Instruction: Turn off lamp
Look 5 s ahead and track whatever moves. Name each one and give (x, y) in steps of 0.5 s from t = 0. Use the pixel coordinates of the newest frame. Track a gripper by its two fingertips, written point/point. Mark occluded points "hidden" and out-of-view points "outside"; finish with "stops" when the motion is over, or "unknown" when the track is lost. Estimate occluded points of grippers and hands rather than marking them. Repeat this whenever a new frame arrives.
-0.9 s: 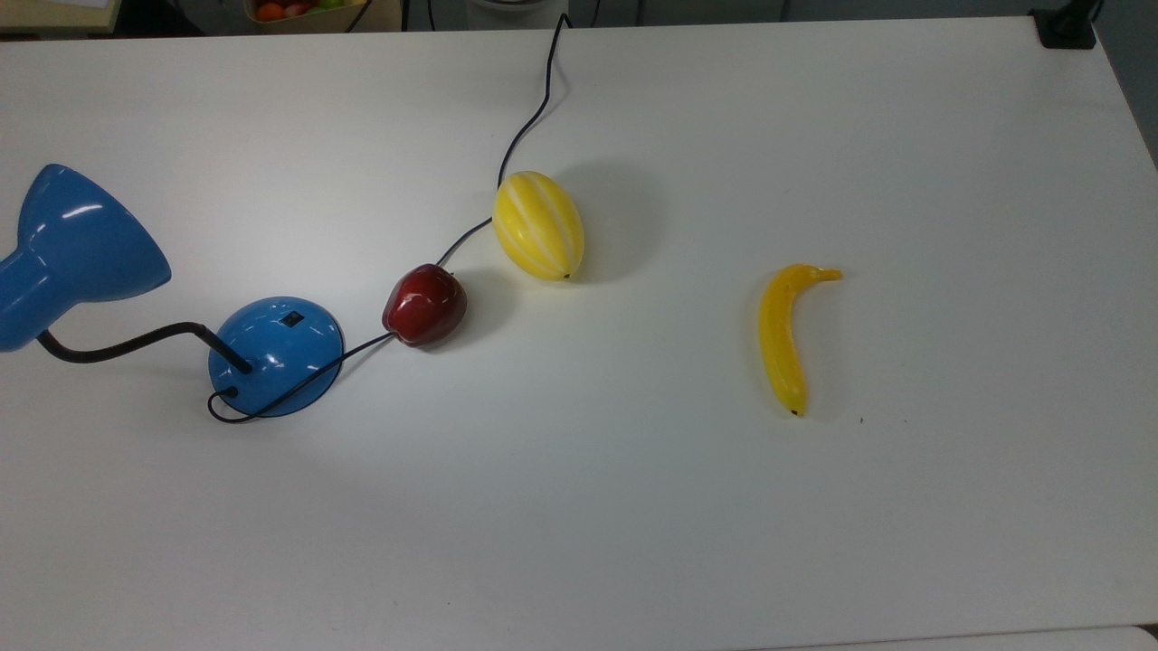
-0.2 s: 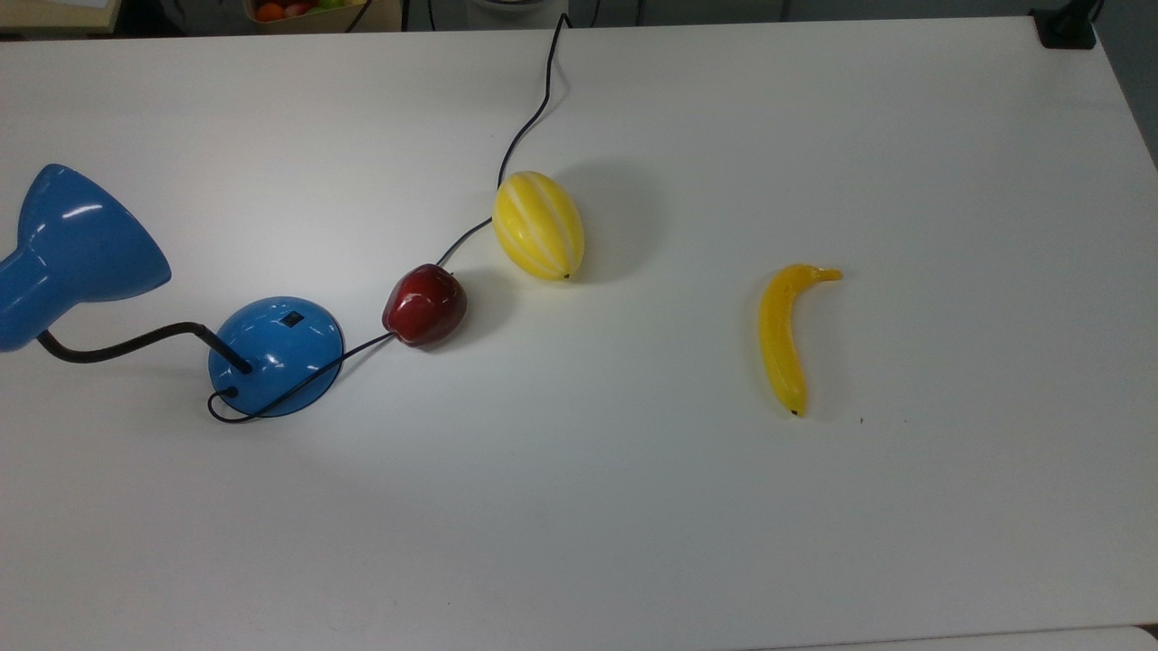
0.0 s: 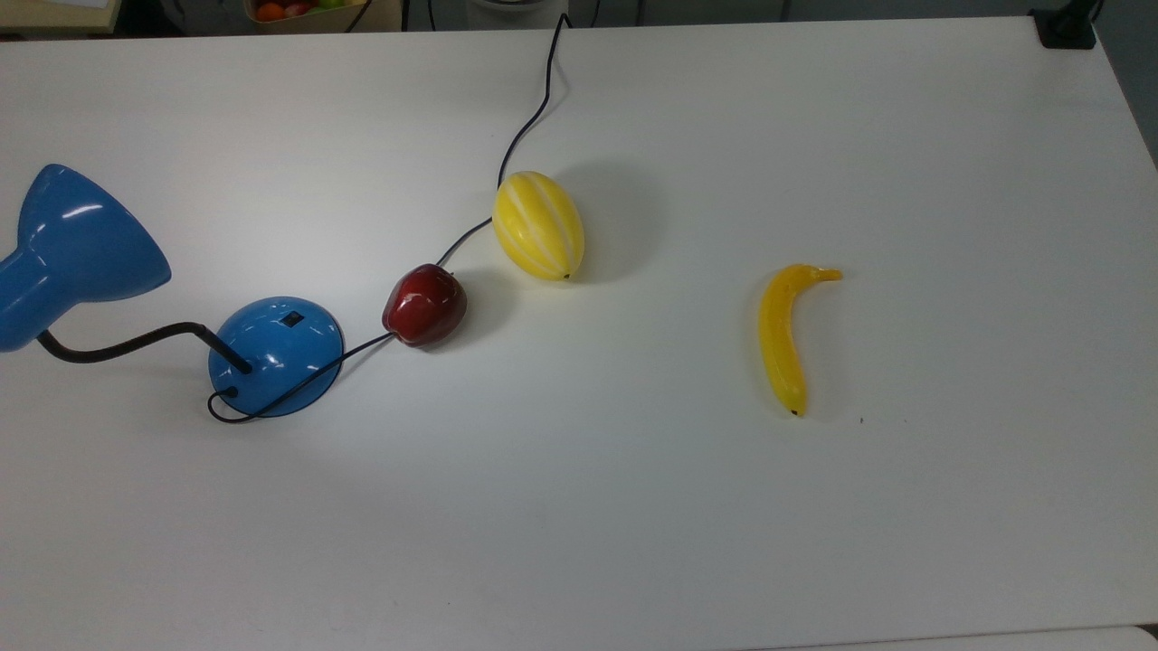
gripper: outside outside (309, 26)/(359, 33) (315, 111)/(316, 111) (266, 215)/(267, 215) (271, 267)/(272, 267) (294, 300)/(294, 300) (295, 315)/(296, 316) (298, 317)/(299, 317) (308, 314)/(308, 314) (308, 313)/(309, 313)

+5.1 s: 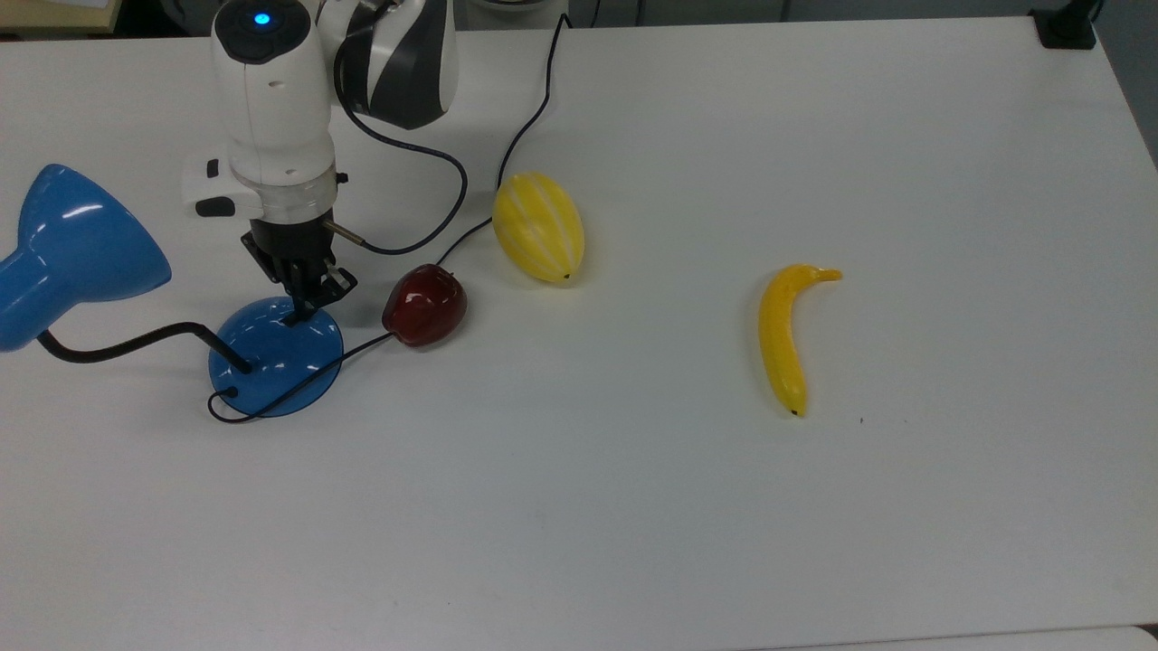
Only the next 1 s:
gripper: (308, 312)/(309, 313) (303, 252)/(304, 252) (350, 127)/(361, 131)

